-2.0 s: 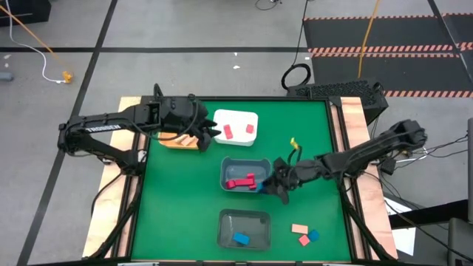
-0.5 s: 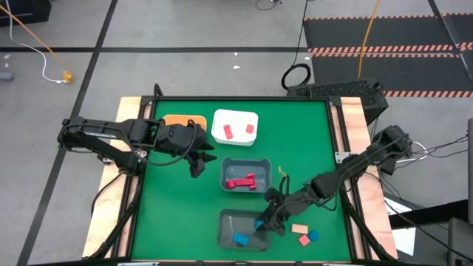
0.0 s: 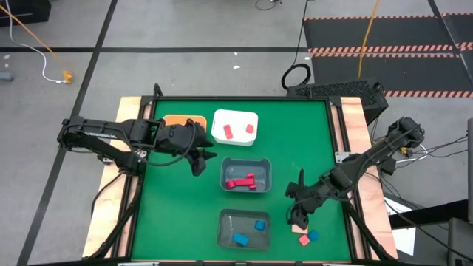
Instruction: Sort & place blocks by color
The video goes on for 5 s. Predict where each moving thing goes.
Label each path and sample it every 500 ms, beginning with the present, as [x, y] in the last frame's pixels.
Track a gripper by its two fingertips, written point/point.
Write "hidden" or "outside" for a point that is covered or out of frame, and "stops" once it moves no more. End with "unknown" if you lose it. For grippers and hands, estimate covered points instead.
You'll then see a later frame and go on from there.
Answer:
peach rectangular block: [299, 229] [299, 229] [299, 229] [299, 229] [299, 229] [299, 229] [299, 229] [300, 229] [292, 210] [272, 161] [256, 124]
robot's left gripper: [214, 146]/[217, 154] [214, 141]/[217, 150] [212, 140]/[216, 149] [212, 139]/[216, 148] [211, 139]/[215, 148] [210, 140]/[214, 148] [210, 140]/[214, 148] [210, 140]/[214, 148] [212, 137]/[216, 145] [224, 131]/[227, 141] [239, 124]/[242, 134]
robot's right gripper: [288, 223]/[291, 214] [294, 231]/[292, 220] [296, 234]/[294, 224] [296, 232]/[296, 222] [294, 233]/[293, 222] [295, 236]/[294, 225] [294, 235]/[293, 224] [294, 233]/[293, 228] [292, 221]/[291, 216] [269, 161]/[271, 155] [260, 114]/[262, 109]

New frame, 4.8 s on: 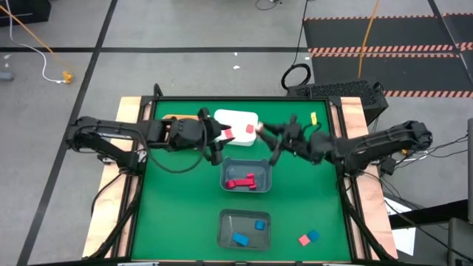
peach rectangular block: [259, 128] [252, 119] [252, 109] [246, 105] [242, 104] [241, 106] [239, 109] hidden hidden hidden hidden
robot's left gripper: [231, 127]/[234, 138] [240, 112]/[245, 122] [238, 109]/[247, 122] [239, 96]/[250, 113] [238, 98]/[245, 109] [240, 104]/[241, 107] [239, 107]/[241, 110] [207, 114]/[208, 116] [183, 132]/[185, 134] [189, 136]/[192, 138] [188, 135]/[193, 140]
robot's right gripper: [260, 128]/[262, 123] [252, 116]/[255, 110] [254, 107]/[256, 102] [250, 102]/[253, 97] [243, 102]/[246, 97] [241, 105]/[245, 100] [257, 111]/[263, 103] [275, 145]/[280, 141] [287, 180]/[292, 177] [289, 191]/[293, 187] [286, 195]/[290, 192]

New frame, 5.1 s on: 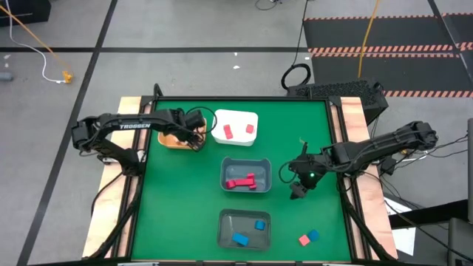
robot's left gripper: [188, 136]/[194, 141] [205, 122]/[211, 128] [213, 112]/[219, 118] [216, 124]/[221, 131] [217, 142]/[222, 149] [223, 144]/[228, 151] stops
robot's right gripper: [290, 198]/[295, 193] [315, 226]/[313, 218] [313, 231]/[307, 220] [315, 238]/[310, 228] [314, 247]/[309, 236] [321, 243]/[313, 233] [313, 239]/[306, 229] [317, 245]/[309, 235] [324, 245]/[316, 235] [319, 242]/[314, 234] [320, 242]/[317, 236]

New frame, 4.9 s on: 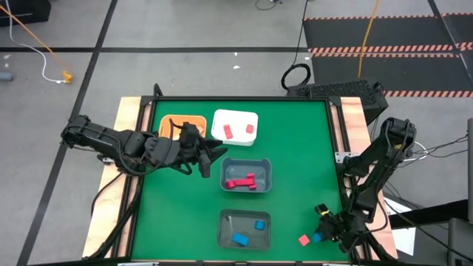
blue cube: [317, 237] [293, 223] [272, 219] [264, 224] [262, 228] stops
coral pink cube: [304, 240] [304, 240] [304, 240] [304, 240] [304, 240] hidden [304, 240] [304, 240] [304, 240] [303, 240] [294, 228]
robot's left gripper: [223, 142]/[228, 149] [223, 146]/[227, 154] [223, 152]/[227, 161] [221, 157]/[224, 166] [220, 160]/[223, 170] [218, 164]/[221, 174] stops
robot's right gripper: [320, 242]/[317, 236] [297, 221]/[295, 214] [274, 218]/[273, 212] [266, 230]/[264, 223] [266, 229]/[264, 219] [281, 242]/[278, 233] [306, 244]/[304, 235] [308, 243]/[303, 234] [304, 248]/[298, 239] [302, 246]/[298, 240] [298, 242]/[295, 236]

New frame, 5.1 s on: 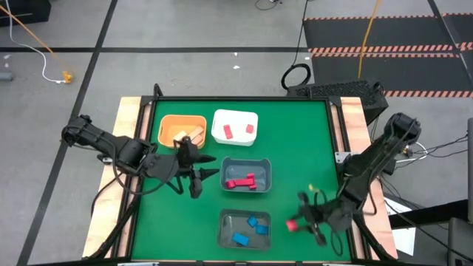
coral pink cube: [292, 225] [268, 160] [259, 135] [251, 121] [249, 124] [246, 131] [243, 138] stops
robot's left gripper: [217, 160]/[220, 170] [219, 129]/[224, 139] [209, 91]/[217, 98] [200, 78]/[208, 84] [195, 75]/[203, 81] [191, 73]/[199, 79] [183, 77]/[191, 83] [164, 96]/[171, 102] [176, 112]/[181, 118] [190, 124]/[193, 130] [191, 133]/[194, 137]
robot's right gripper: [292, 231]/[289, 224] [265, 162]/[266, 156] [254, 124]/[255, 119] [247, 122]/[247, 119] [244, 126]/[245, 122] [245, 124]/[247, 119] [249, 114]/[252, 107] [263, 115]/[265, 109] [269, 115]/[271, 109] [270, 119]/[273, 113] [274, 125]/[276, 120]

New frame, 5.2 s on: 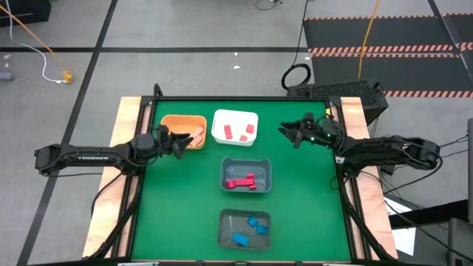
robot's left gripper: [191, 135]/[194, 139] [189, 138]/[193, 141] [188, 140]/[192, 143] [188, 140]/[192, 144] [187, 139]/[191, 144] [184, 132]/[187, 137] [181, 129]/[183, 133] stops
robot's right gripper: [278, 126]/[280, 122] [282, 133]/[284, 129] [283, 136]/[285, 132] [283, 136]/[285, 132] [283, 136]/[285, 132] [285, 132]/[287, 128] [296, 125]/[296, 120] [306, 122]/[304, 117] [313, 122]/[311, 115] stops

